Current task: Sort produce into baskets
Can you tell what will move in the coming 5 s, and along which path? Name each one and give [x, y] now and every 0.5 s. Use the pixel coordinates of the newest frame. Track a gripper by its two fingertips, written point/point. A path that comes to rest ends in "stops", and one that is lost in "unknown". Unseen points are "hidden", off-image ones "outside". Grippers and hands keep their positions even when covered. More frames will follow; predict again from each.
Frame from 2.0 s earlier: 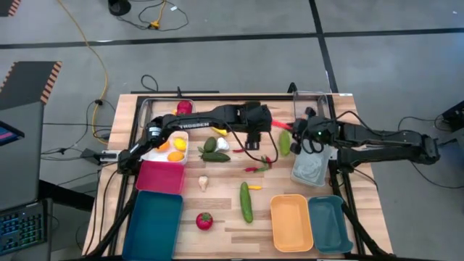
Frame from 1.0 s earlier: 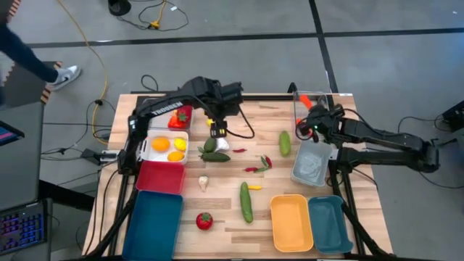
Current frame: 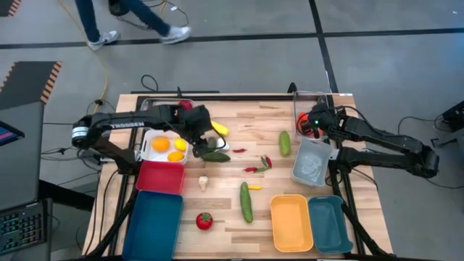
robot's left gripper: [204, 135]/[208, 145] [200, 152]/[203, 161] [200, 152]/[204, 162] [200, 148]/[206, 164] [198, 154]/[205, 171] [201, 166]/[206, 182] [200, 168]/[206, 185] [202, 171]/[207, 187] [203, 171]/[207, 188] [204, 176]/[206, 185] [203, 173]/[203, 179]

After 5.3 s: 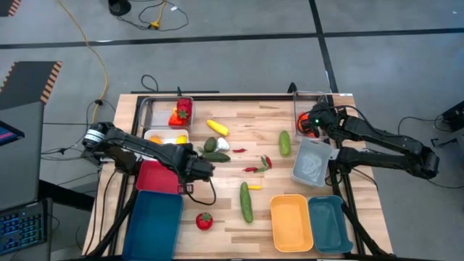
robot's left gripper: [188, 168]/[188, 175] [173, 163]/[174, 170] [173, 162]/[174, 172] [190, 154]/[192, 170] [219, 133]/[226, 147] [218, 135]/[226, 146] [218, 140]/[225, 150] [220, 141]/[224, 148] [217, 136]/[219, 146] [187, 157]/[190, 168] [158, 172]/[163, 181]
robot's right gripper: [311, 113]/[320, 110] [311, 113]/[320, 110] [311, 113]/[320, 110] [311, 113]/[320, 110] [311, 113]/[320, 110] [310, 114]/[320, 110] [310, 114]/[319, 111] [307, 113]/[316, 109] [297, 116]/[305, 111] [288, 122]/[295, 117] [271, 132]/[275, 125]

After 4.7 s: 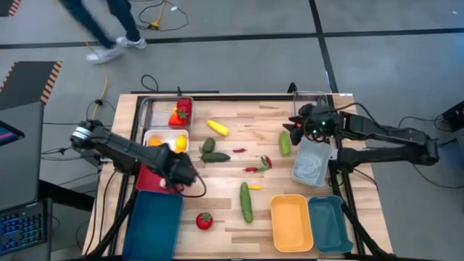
robot's left gripper: [170, 166]/[174, 176] [154, 173]/[158, 184] [156, 171]/[162, 184] [167, 167]/[173, 181] [188, 166]/[193, 180] [190, 163]/[195, 177] [204, 164]/[206, 178] [215, 156]/[217, 171] [218, 151]/[219, 166] [223, 150]/[224, 166] [224, 150]/[225, 165]
robot's right gripper: [282, 125]/[288, 119] [261, 139]/[265, 131] [253, 161]/[255, 151] [251, 171]/[252, 163] [253, 174]/[253, 166] [252, 172]/[252, 169] [252, 169]/[252, 167] [267, 166]/[267, 165] [293, 165]/[293, 163] [313, 164]/[314, 162] [311, 168]/[315, 159]

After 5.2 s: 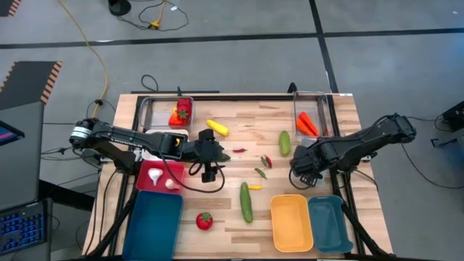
green chili pepper: [261, 173] [261, 173] hidden hidden hidden hidden hidden hidden hidden hidden [307, 149]
robot's left gripper: [224, 150]/[225, 165] [224, 150]/[225, 165] [223, 150]/[224, 165] [216, 151]/[217, 166] [198, 147]/[200, 162] [195, 150]/[198, 163] [204, 149]/[206, 163] stops
robot's right gripper: [310, 168]/[314, 158] [268, 169]/[271, 159] [258, 175]/[261, 165] [258, 173]/[260, 165] [259, 170]/[259, 169] [261, 170]/[261, 170] [274, 163]/[274, 163] [301, 161]/[301, 160] [309, 162]/[311, 157] [269, 161]/[271, 154] [243, 154]/[244, 147]

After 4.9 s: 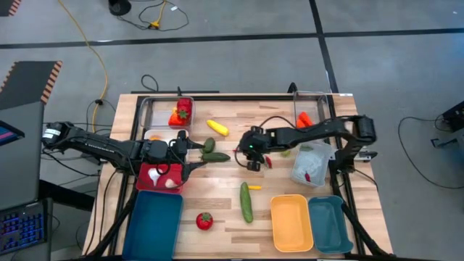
slim red chili pepper: [239, 151] hidden hidden hidden hidden hidden [311, 171] stops
robot's right gripper: [244, 155]/[245, 148] [242, 153]/[243, 147] [242, 153]/[243, 152] [264, 160]/[264, 159] [308, 165]/[309, 163] [314, 167]/[317, 162] [287, 166]/[291, 159] [256, 158]/[258, 151] [257, 158]/[259, 152] [260, 160]/[263, 155] [263, 161]/[264, 158]

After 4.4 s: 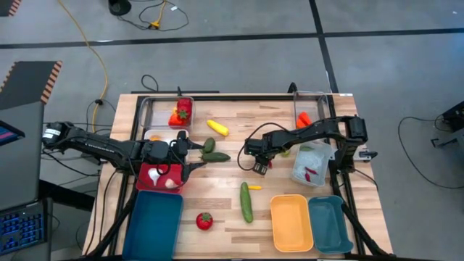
robot's right gripper: [260, 160]/[262, 155] [263, 161]/[264, 158] [260, 161]/[262, 157] [263, 163]/[267, 155] [266, 167]/[272, 160] [266, 174]/[273, 166] [265, 171]/[270, 167] [265, 170]/[267, 167] [264, 169]/[266, 167] [264, 169]/[267, 166] [259, 170]/[265, 164]

